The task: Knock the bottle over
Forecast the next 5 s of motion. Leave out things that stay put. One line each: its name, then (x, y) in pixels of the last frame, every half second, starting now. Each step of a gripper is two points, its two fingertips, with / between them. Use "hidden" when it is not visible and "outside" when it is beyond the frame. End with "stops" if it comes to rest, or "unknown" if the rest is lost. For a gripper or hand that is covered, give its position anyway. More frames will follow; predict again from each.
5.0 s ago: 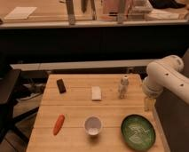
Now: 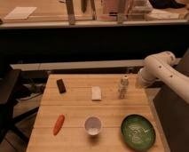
clear plastic bottle: (123, 87) (122, 87) (120, 87) (119, 87) (117, 87) (115, 87) (114, 87) (112, 87) (111, 87) (109, 87) (107, 87)
robot gripper: (137, 88)/(139, 85) (133, 87)/(135, 84) (130, 87)/(131, 84) (126, 87)/(128, 84) (122, 87)/(124, 84) (119, 87)/(120, 84) (115, 87)/(117, 84) (111, 87)/(113, 84) (107, 87)/(109, 84) (104, 87)/(106, 84) (100, 87)/(102, 84)

